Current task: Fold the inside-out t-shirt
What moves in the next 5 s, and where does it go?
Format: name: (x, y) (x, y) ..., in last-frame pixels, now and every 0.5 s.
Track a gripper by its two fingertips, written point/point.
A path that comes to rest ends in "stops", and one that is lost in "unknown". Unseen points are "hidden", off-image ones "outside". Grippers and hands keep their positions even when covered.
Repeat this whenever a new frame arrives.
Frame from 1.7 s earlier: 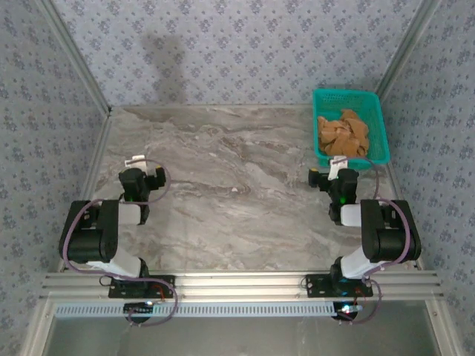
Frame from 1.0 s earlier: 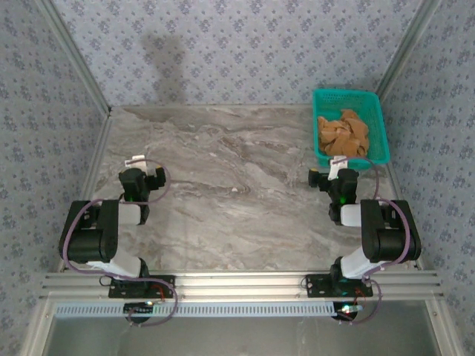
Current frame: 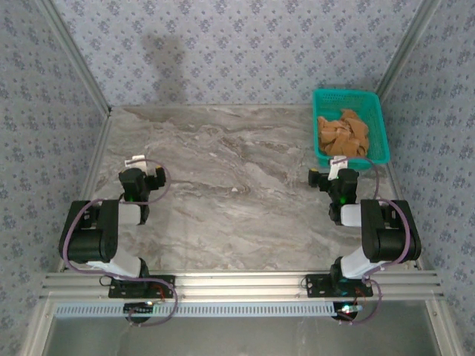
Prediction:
orange t-shirt: (344, 135) (344, 135) (344, 135) (343, 135) (342, 136) (322, 144) (290, 156) (258, 168) (255, 166) (255, 166) (243, 167)
robot's left gripper: (131, 171)/(157, 167) (133, 171)/(158, 168) (127, 160)/(155, 151) (119, 195)/(144, 180) (128, 201)/(148, 182) (147, 194)/(164, 180) (148, 195)/(162, 184) (155, 198)/(170, 187) (184, 200)/(195, 193) (213, 180)/(223, 176) (211, 179)/(211, 179)
robot's right gripper: (315, 169)/(340, 169) (313, 167)/(340, 166) (338, 121)/(358, 140) (334, 124)/(343, 144) (335, 134)/(335, 135) (334, 102)/(334, 103) (316, 66)/(316, 67) (232, 121)/(250, 126) (269, 160)/(283, 164) (271, 193)/(285, 197) (265, 192)/(274, 195)

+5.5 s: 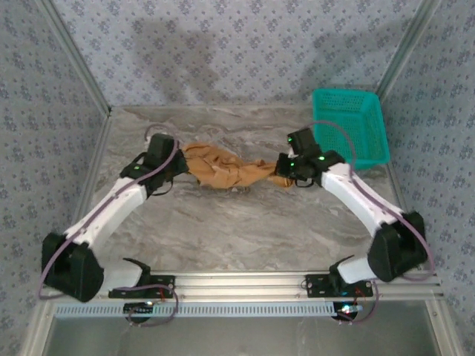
orange t-shirt: (229, 168) (230, 178) (232, 186) (237, 188) (235, 184) (233, 177) (231, 170) (235, 181) (242, 193) stops
robot's left gripper: (179, 161)/(179, 161) (152, 143)/(152, 143) (175, 169)/(188, 167) (188, 190)/(202, 189) (195, 189)/(195, 189) (177, 167)/(177, 167) (141, 139)/(141, 139) (156, 141)/(156, 141) (171, 170)/(182, 164) (166, 181)/(177, 175) (165, 183)/(176, 178)
robot's right gripper: (279, 169)/(280, 170) (296, 141)/(296, 141) (285, 157)/(292, 160) (284, 194)/(298, 197) (288, 212)/(302, 216) (292, 202)/(293, 202) (316, 154)/(316, 154) (317, 150)/(318, 150) (291, 171)/(300, 175) (272, 189)/(280, 191) (268, 181)/(271, 182)

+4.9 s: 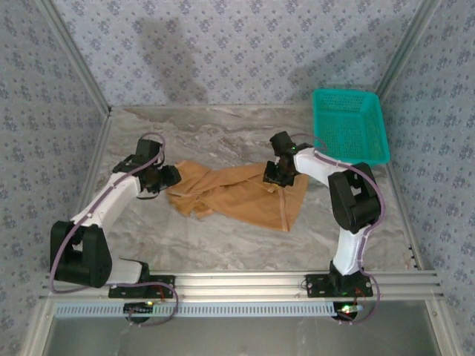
orange t-shirt: (242, 193) (242, 193) (242, 193) (242, 193) (242, 193) (243, 193) (238, 190) (234, 188) (237, 194) stops
robot's left gripper: (165, 184)/(176, 178) (163, 186)/(174, 180) (162, 191)/(174, 185) (163, 196)/(175, 190) (167, 201)/(178, 195) (180, 200)/(180, 200) (153, 141)/(153, 141) (154, 156)/(154, 156) (142, 159)/(150, 150) (163, 191)/(172, 184) (170, 187)/(170, 187)
robot's right gripper: (267, 181)/(274, 183) (273, 182)/(274, 182) (268, 183)/(276, 185) (270, 188)/(275, 189) (275, 179)/(276, 179) (279, 167)/(280, 167) (308, 157)/(308, 157) (311, 161)/(312, 161) (311, 181)/(311, 181) (309, 180)/(310, 180) (308, 173)/(308, 174)

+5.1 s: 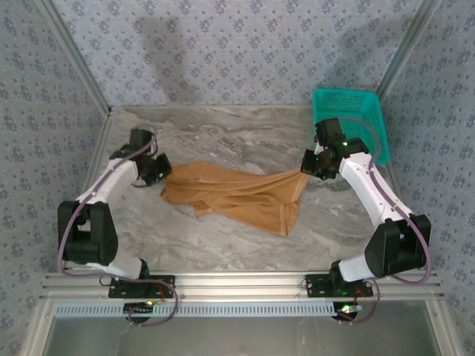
orange t-shirt: (237, 195) (222, 171) (206, 146) (185, 165) (191, 182) (210, 194) (210, 194) (213, 191) (216, 188) (221, 186) (222, 186)
robot's left gripper: (168, 173)/(168, 173) (126, 96)/(126, 96) (101, 83)/(101, 83) (14, 58)/(14, 58) (152, 95)/(152, 95) (160, 128)/(172, 120) (165, 197)/(175, 187) (161, 190)/(171, 181) (159, 191)/(169, 181) (174, 156)/(182, 149) (180, 145)/(191, 139)
robot's right gripper: (308, 170)/(309, 171) (313, 145)/(314, 145) (303, 116)/(304, 116) (329, 98)/(329, 98) (295, 126)/(296, 126) (284, 145)/(295, 148) (266, 186)/(277, 188) (280, 178)/(290, 181) (260, 161)/(269, 163) (268, 199)/(277, 201) (279, 205)/(288, 205)

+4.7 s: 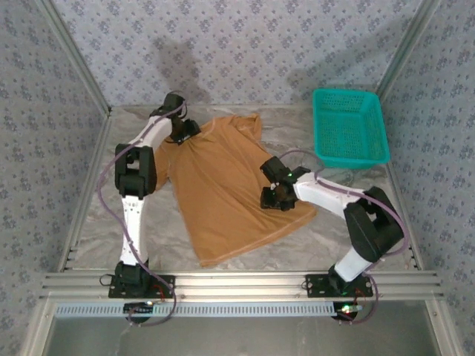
orange t-shirt: (223, 186) (222, 186) (221, 185) (221, 185) (221, 185) (221, 185) (222, 185) (221, 184) (223, 181) (226, 177) (228, 172)
robot's left gripper: (186, 139)/(196, 133) (188, 161)/(200, 156) (191, 188)/(203, 183) (190, 186)/(202, 182) (190, 185)/(202, 180) (190, 184)/(202, 180) (230, 191)/(244, 199) (257, 211)/(274, 230) (236, 203)/(243, 207) (225, 204)/(225, 204) (253, 172)/(253, 172)
robot's right gripper: (266, 205)/(276, 206) (284, 221)/(294, 220) (287, 227)/(295, 226) (290, 226)/(291, 226) (289, 225)/(293, 225) (291, 225)/(292, 225) (287, 208)/(287, 208) (284, 192)/(285, 193) (300, 186)/(301, 187) (303, 184)/(304, 185) (301, 157)/(308, 160)

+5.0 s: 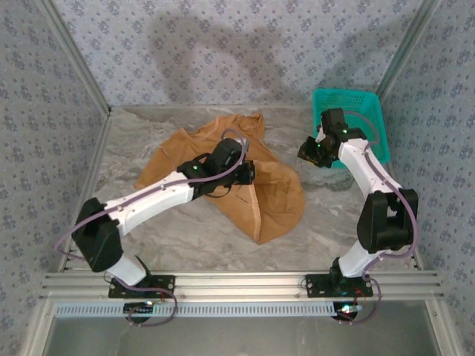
orange t-shirt: (228, 172) (226, 171) (233, 168) (231, 170) (229, 172) (232, 172) (240, 168) (244, 191) (246, 191) (247, 191) (249, 188)
robot's left gripper: (253, 172)/(253, 172) (258, 170)/(258, 170) (268, 150)/(268, 150) (281, 140)/(281, 140) (245, 127)/(245, 127) (189, 152)/(189, 152) (181, 181)/(181, 181) (200, 167)/(217, 163) (241, 183)/(256, 188) (255, 173)/(255, 173) (253, 170)/(253, 170)
robot's right gripper: (301, 157)/(308, 160) (279, 207)/(280, 207) (243, 182)/(243, 182) (213, 157)/(230, 164) (231, 174)/(232, 174) (248, 160)/(249, 160) (267, 139)/(267, 139) (258, 168)/(258, 169) (257, 169)/(258, 169) (266, 168)/(275, 173) (262, 175)/(274, 181)

